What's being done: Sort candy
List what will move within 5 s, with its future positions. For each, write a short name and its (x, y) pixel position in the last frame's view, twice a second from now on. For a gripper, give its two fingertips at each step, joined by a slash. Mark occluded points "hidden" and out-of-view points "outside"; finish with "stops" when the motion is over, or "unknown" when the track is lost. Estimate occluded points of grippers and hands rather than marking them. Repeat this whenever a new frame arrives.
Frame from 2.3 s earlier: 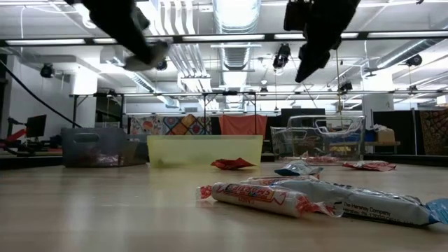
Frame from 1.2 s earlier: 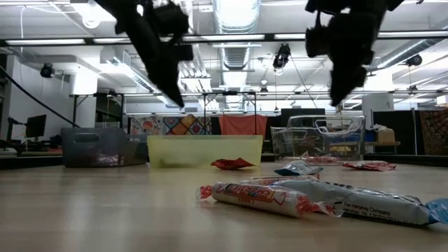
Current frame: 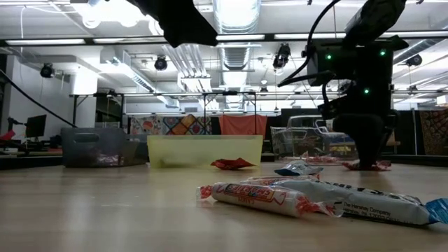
red Skittles packet: (367, 166) (350, 127) (321, 63) (337, 178) (337, 178) (337, 178) (334, 176) (319, 159) (275, 98) (237, 67) (180, 95)
robot's left gripper: (215, 41)/(215, 36) (219, 49)/(218, 43) (265, 42)/(263, 34) (277, 59)/(274, 53) (256, 58)/(249, 46) (256, 54)/(251, 40) (254, 57)/(249, 44) (237, 87)/(231, 76) (240, 84)/(245, 69) (247, 70)/(248, 68) (171, 94)/(172, 94)
robot's right gripper: (368, 173)/(371, 170) (374, 151)/(374, 151) (322, 62)/(322, 63) (320, 79)/(320, 80) (327, 113)/(327, 113) (332, 151)/(319, 155) (334, 185)/(319, 185) (324, 166)/(323, 166) (261, 75)/(261, 74) (251, 64)/(251, 62) (255, 57)/(260, 54)

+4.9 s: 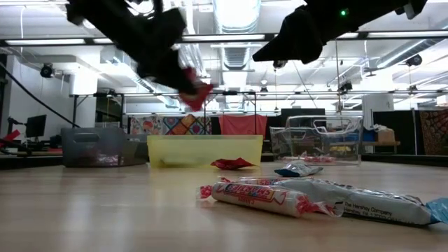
red Skittles packet: (195, 90) (120, 117) (113, 135) (107, 148) stops
white and blue Hershey's bar: (298, 169) (298, 169) (298, 169) (298, 169) (298, 169) (295, 169) (289, 167) (262, 119) (224, 85) hidden hidden
robot's left gripper: (197, 92)/(198, 92) (118, 117)/(118, 117) (112, 137)/(115, 136) (115, 119)/(120, 119) (157, 87)/(161, 84) (175, 53)/(178, 48) (184, 66)/(187, 62) (186, 73)/(189, 70) (166, 89)/(168, 84) (111, 92)/(105, 83) outside
robot's right gripper: (255, 58)/(259, 55) (254, 61)/(259, 58) (253, 60)/(258, 58) (253, 70)/(258, 70) (306, 131)/(296, 128) (314, 173)/(303, 166) (313, 187)/(306, 183) (282, 134)/(281, 133) (234, 94)/(235, 93) (225, 119)/(229, 118) (229, 105)/(232, 104)

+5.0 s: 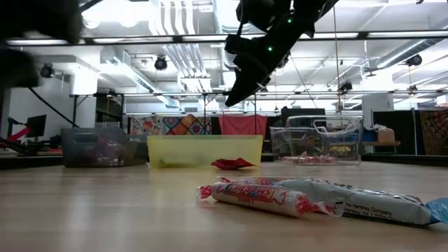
red Skittles packet: (232, 164) (232, 164) (232, 164) (232, 164) (232, 164) (231, 164) (227, 157) (221, 140) (210, 121) (197, 106) (159, 95)
robot's left gripper: outside outside outside outside (115, 50)/(107, 52) (133, 64)/(133, 61) (152, 57)/(151, 53) (182, 94)/(186, 95) (200, 111)/(204, 113) (200, 109)/(201, 109) (157, 94)/(157, 95)
robot's right gripper: (229, 105)/(232, 104) (228, 104)/(231, 103) (232, 106)/(234, 111) (243, 137)/(248, 139) (238, 147)/(244, 148) (231, 173)/(237, 170) (237, 173)/(237, 173) (229, 136)/(229, 136) (221, 114)/(221, 115) (214, 99)/(214, 101) (233, 77)/(235, 88)

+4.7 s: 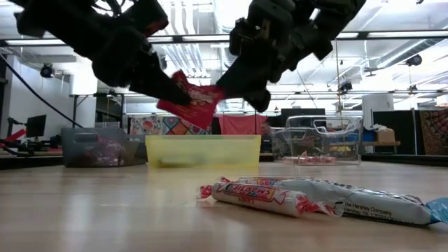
red Skittles packet: (191, 101) (141, 100) (114, 132) (109, 150) stops
Smarties candy roll: hidden hidden hidden hidden hidden hidden hidden hidden hidden (284, 75) (291, 98)
robot's left gripper: (189, 102)/(189, 102) (135, 97)/(136, 98) (113, 120)/(116, 123) (137, 93)/(143, 92) (149, 25)/(150, 14) (139, 12)/outside (121, 11)/outside (120, 11)/outside (119, 28)/(106, 15) (103, 34)/(87, 16) (104, 33)/(92, 14)
robot's right gripper: (219, 86)/(219, 95) (234, 74)/(236, 85) (235, 80)/(236, 91) (280, 95)/(280, 110) outside outside outside outside outside (271, 51)/(271, 51) (309, 105)/(309, 105)

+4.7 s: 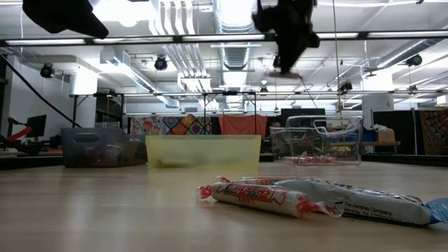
Smarties candy roll: (284, 75) (296, 113) (308, 151) (308, 158) stops
Smarties candy roll: (266, 183) (266, 183) (266, 183) (266, 183) (266, 183) (266, 183) (265, 181) (261, 181) (253, 175) (258, 91) (258, 80)
robot's left gripper: (104, 33)/(91, 15) (105, 33)/(93, 14) (112, 31)/(103, 13) (124, 13)/outside (176, 63)/(174, 57) (247, 123)/(245, 125) (261, 169)/(263, 174) (252, 183)/(253, 190) (244, 175)/(244, 176) (237, 94)/(237, 94) (240, 85)/(240, 84)
robot's right gripper: (285, 74)/(285, 75) (316, 124)/(316, 124) (309, 137)/(312, 138) (291, 99)/(296, 103) (289, 36)/(291, 44) (296, 3)/(295, 14) outside/(302, 10) (305, 18)/(304, 28) (297, 47)/(293, 55) (281, 80)/(274, 87) (263, 91)/(259, 95)

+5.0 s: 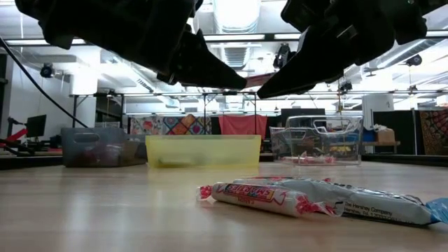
Smarties candy roll: (258, 80) (267, 82) (276, 83) (297, 116) (309, 143) (311, 150) (313, 155) stops
white and blue Hershey's bar: hidden hidden hidden hidden hidden hidden hidden hidden hidden (151, 61) (188, 104)
robot's left gripper: (240, 85)/(240, 84) (241, 82)/(243, 81) (212, 79)/(214, 76) (129, 66)/(121, 50) (44, 72)/(15, 45) outside outside outside outside (157, 71)/(157, 71) (184, 110)/(184, 110)
robot's right gripper: (263, 91)/(259, 95) (261, 95)/(260, 96) (277, 100)/(277, 100) (299, 100)/(299, 100) (303, 114)/(310, 116) (295, 70)/(300, 77) (305, 42)/(309, 53) (294, 18)/(294, 34) (240, 33)/(239, 50) (230, 15)/(230, 34) (239, 37)/(239, 54)

